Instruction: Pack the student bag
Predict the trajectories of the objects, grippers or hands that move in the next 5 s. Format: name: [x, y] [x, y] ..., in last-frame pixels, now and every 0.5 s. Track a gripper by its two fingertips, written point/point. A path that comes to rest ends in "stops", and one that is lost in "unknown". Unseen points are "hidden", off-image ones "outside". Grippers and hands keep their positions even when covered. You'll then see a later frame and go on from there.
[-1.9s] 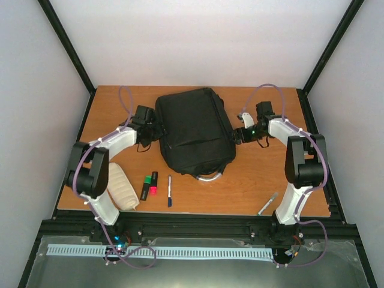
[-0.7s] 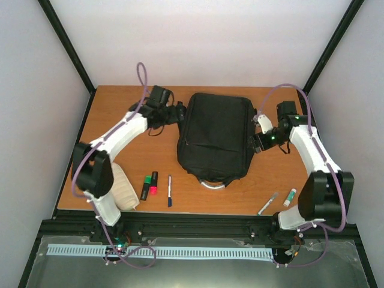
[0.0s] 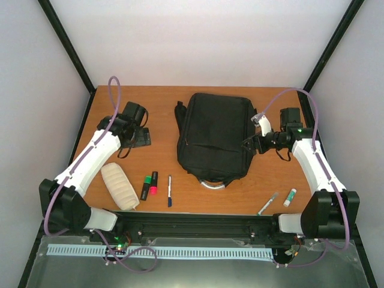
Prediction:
beige pencil case: [120, 187] [120, 187] [120, 187] [120, 186] [120, 180] [127, 168] [153, 150] [173, 152] [168, 156] [168, 159] [174, 168]
left gripper: [150, 143]/[148, 130] [123, 171]/[145, 162] [115, 186]/[140, 181] [117, 189]/[136, 186] [120, 183]/[134, 181] [125, 170]/[136, 168] [152, 156]/[155, 152] [173, 161]/[172, 157] [168, 167]/[167, 163] [168, 169]/[167, 165] [172, 177]/[171, 174]
right gripper: [242, 143]/[248, 152] [241, 148]/[246, 154] [240, 149]/[246, 155] [239, 149]/[245, 155] [238, 150]/[244, 156] [238, 151]/[244, 156] [237, 148]/[242, 153] [222, 163]/[228, 168] [216, 170]/[222, 174] [210, 167]/[216, 171] [212, 146]/[219, 152]

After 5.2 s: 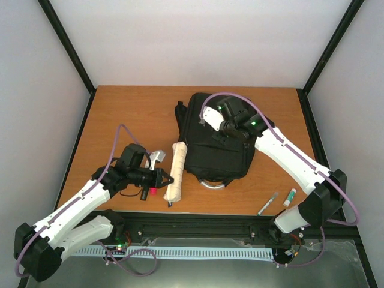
beige pencil case: [176, 172] [172, 170] [169, 172] [168, 174] [179, 172] [205, 169] [218, 164] [226, 160] [223, 157] [222, 154] [215, 156]
left gripper: [173, 181]/[173, 178] [170, 180]/[169, 177] [168, 182]/[167, 178] [167, 183]/[167, 179] [177, 181]/[176, 177] [201, 178]/[201, 174] [216, 169]/[216, 165] [225, 165]/[225, 160] [223, 161]/[223, 156] [222, 157]/[222, 153] [217, 167]/[218, 159]
right gripper: [212, 136]/[220, 143] [211, 156]/[219, 161] [207, 163]/[213, 167] [203, 165]/[207, 168] [202, 143]/[206, 146] [203, 134]/[207, 137] [205, 133]/[209, 135] [207, 133]/[210, 135] [206, 131]/[210, 134] [206, 131]/[210, 133] [207, 136]/[211, 138]

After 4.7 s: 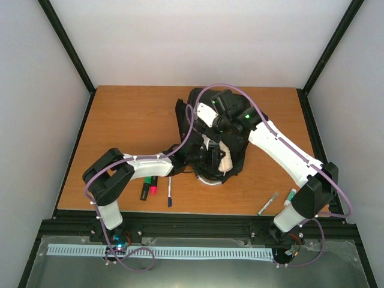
beige pencil case: [223, 154] [207, 158] [208, 158] [210, 158] [210, 150] [210, 148] [210, 148] [210, 147] [211, 147] hidden hidden
left gripper: [224, 157]/[224, 152] [211, 176]/[213, 165] [211, 186]/[215, 176] [211, 190]/[216, 181] [216, 175]/[216, 166] [211, 174]/[210, 166] [208, 178]/[206, 170] [208, 174]/[205, 167] [207, 176]/[204, 168] [199, 183]/[201, 176] [191, 182]/[194, 173]
right gripper: [207, 132]/[211, 134] [207, 139]/[211, 141] [207, 139]/[211, 142] [209, 141]/[212, 143] [210, 142]/[214, 144] [211, 142]/[214, 144] [209, 141]/[212, 144] [208, 141]/[212, 143] [209, 143]/[212, 146] [213, 153]/[217, 155] [222, 163]/[225, 166]

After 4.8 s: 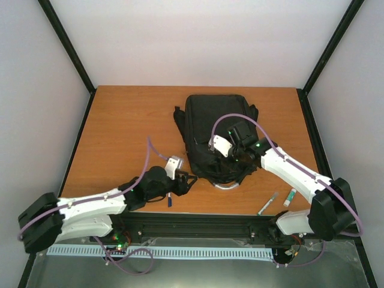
left gripper: [193, 185]/[197, 177] [187, 177]/[188, 164] [184, 171]/[185, 155] [194, 171]/[198, 157] [193, 169]/[195, 162] [195, 171]/[197, 165] [196, 169]/[199, 164] [194, 169]/[197, 163] [197, 180]/[201, 174] [208, 187]/[212, 181] [205, 189]/[210, 182]
right gripper: [218, 163]/[222, 165] [229, 164]/[232, 167] [234, 166]/[238, 169] [233, 166]/[237, 169] [236, 160]/[241, 165] [242, 150]/[248, 156] [247, 146]/[252, 154] [247, 146]/[252, 154] [247, 146]/[252, 154] [247, 146]/[251, 154] [250, 141]/[255, 152]

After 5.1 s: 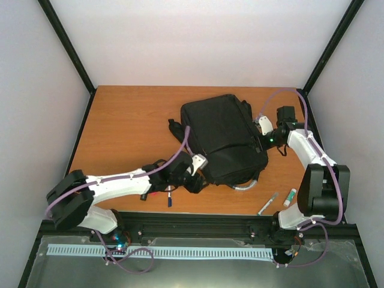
black backpack: [223, 140] [223, 140] [223, 140] [216, 139] [209, 138] [205, 137] [205, 137] [205, 137] [205, 137] [204, 136] [203, 130]
left gripper: [203, 189]/[208, 182] [194, 143]/[193, 129] [195, 137]/[194, 128] [190, 145]/[189, 137] [185, 154]/[184, 146] [192, 167]/[192, 154] [205, 174]/[210, 166] [226, 179]/[230, 173] [233, 177]/[237, 171] [238, 173]/[242, 167] [242, 162]/[246, 156]
right gripper: [251, 140]/[257, 151] [251, 148]/[257, 160] [250, 149]/[255, 161] [243, 139]/[248, 150] [237, 129]/[241, 138] [242, 121]/[249, 131] [265, 136]/[274, 146] [260, 152]/[271, 161] [260, 154]/[271, 162] [260, 155]/[271, 163] [253, 157]/[264, 165]

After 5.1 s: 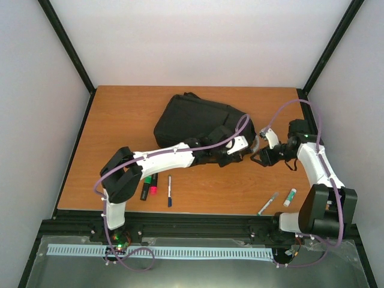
black backpack: [203, 128] [203, 128] [203, 128] [203, 129] [203, 129] [203, 129] [203, 129] [203, 130] [202, 135] stops
left gripper: [242, 159]/[247, 152] [241, 158]/[245, 151] [237, 157]/[242, 151] [235, 156]/[240, 149] [233, 155]/[238, 148] [231, 153]/[237, 146] [228, 156]/[234, 148] [226, 157]/[232, 150] [213, 170]/[219, 162] [199, 178]/[204, 171] [185, 164]/[183, 149]
right gripper: [250, 158]/[262, 166] [242, 158]/[252, 166] [240, 157]/[250, 164] [240, 155]/[249, 162] [241, 153]/[248, 160] [241, 151]/[247, 158] [241, 152]/[248, 160] [242, 152]/[250, 158] [244, 154]/[251, 160] [248, 157]/[254, 163] [242, 166]/[251, 174]

